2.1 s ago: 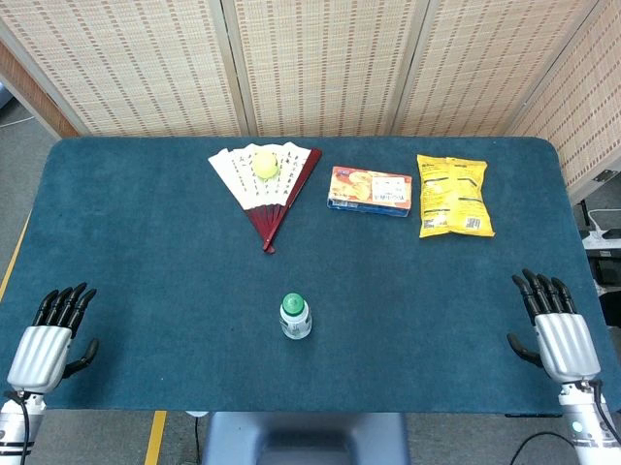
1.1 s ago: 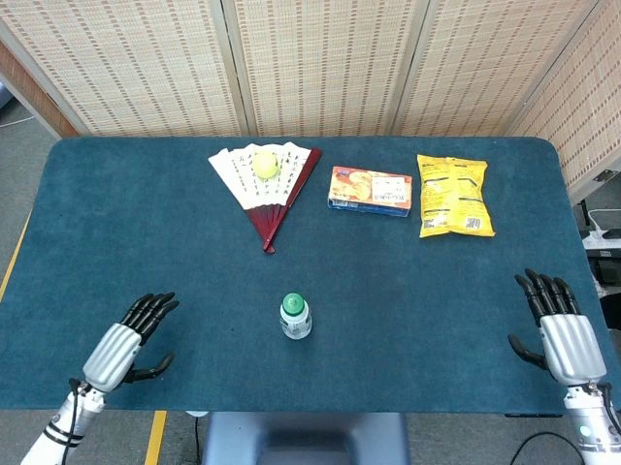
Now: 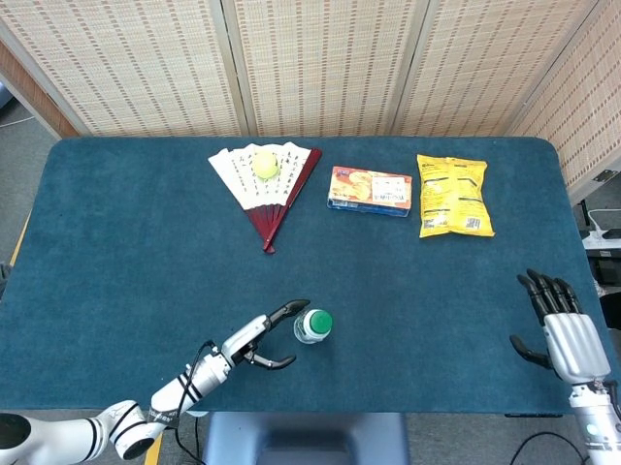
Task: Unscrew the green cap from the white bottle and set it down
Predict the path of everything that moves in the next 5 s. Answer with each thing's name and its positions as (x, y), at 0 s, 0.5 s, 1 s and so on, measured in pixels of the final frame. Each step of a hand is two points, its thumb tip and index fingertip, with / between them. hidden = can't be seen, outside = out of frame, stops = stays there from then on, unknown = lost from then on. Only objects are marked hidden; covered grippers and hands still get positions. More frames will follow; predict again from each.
green bottle cap: (321, 322) (307, 310) (311, 311) (311, 308) (305, 303) (315, 307) stops
left robot hand: (295, 357)/(310, 301) (301, 348)/(311, 293) (313, 347)/(322, 291) (321, 338)/(328, 290) (319, 329)/(315, 286) (324, 333)/(312, 292) (326, 331)/(316, 295) stops
right robot hand: (510, 336)/(517, 275) (506, 340)/(512, 279) (508, 340)/(514, 279) (506, 339)/(511, 278) (478, 334)/(474, 276) (407, 319)/(381, 272) (365, 322)/(337, 286) (353, 326)/(326, 294) (345, 323)/(320, 294) (343, 322)/(317, 293) (343, 324)/(315, 293)

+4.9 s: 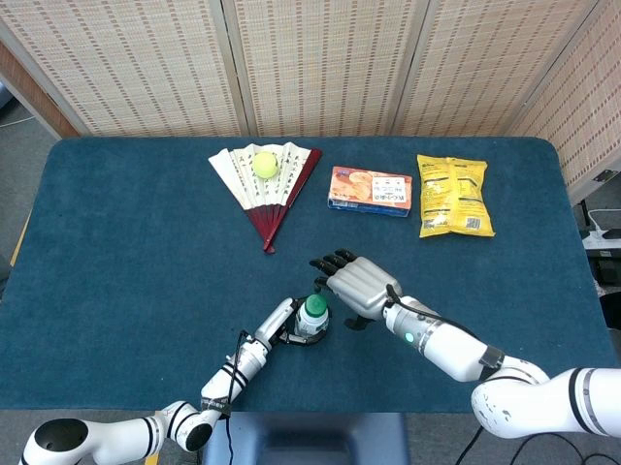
right robot hand: (344, 323)/(316, 293) (340, 329)/(310, 296) (337, 346)/(304, 310) (351, 313)/(323, 281) (348, 321)/(320, 289) (342, 334)/(310, 302) (339, 327)/(304, 292) (344, 327)/(311, 293) (339, 329)/(308, 294) (333, 324)/(304, 294) (328, 325)/(299, 294)

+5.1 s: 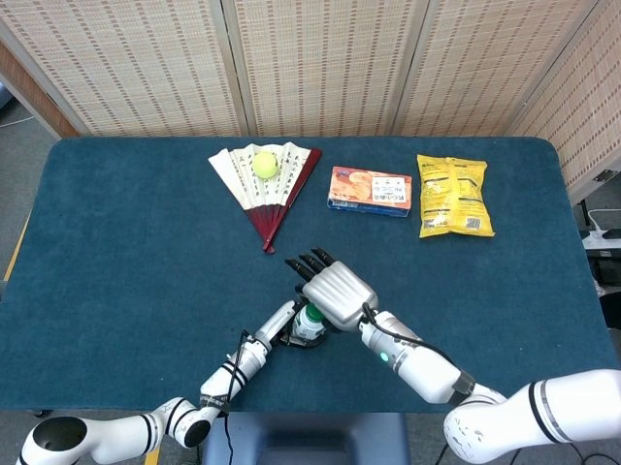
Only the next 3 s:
white bottle: (308, 325) (304, 319) (281, 308) (274, 307) (271, 308) (264, 304) (274, 299)
green bottle cap: (315, 311) (325, 292) (370, 287) (379, 303) (357, 334) stops
left robot hand: (323, 337)/(314, 301) (317, 333)/(308, 299) (294, 323)/(289, 283) (288, 319)/(287, 269) (281, 323)/(284, 271) (263, 325)/(273, 269) (275, 333)/(284, 279)
right robot hand: (327, 325)/(298, 294) (330, 305)/(312, 281) (378, 296)/(358, 262) (401, 300)/(373, 249) (406, 301)/(377, 247) (411, 302)/(383, 247) (415, 303)/(388, 247)

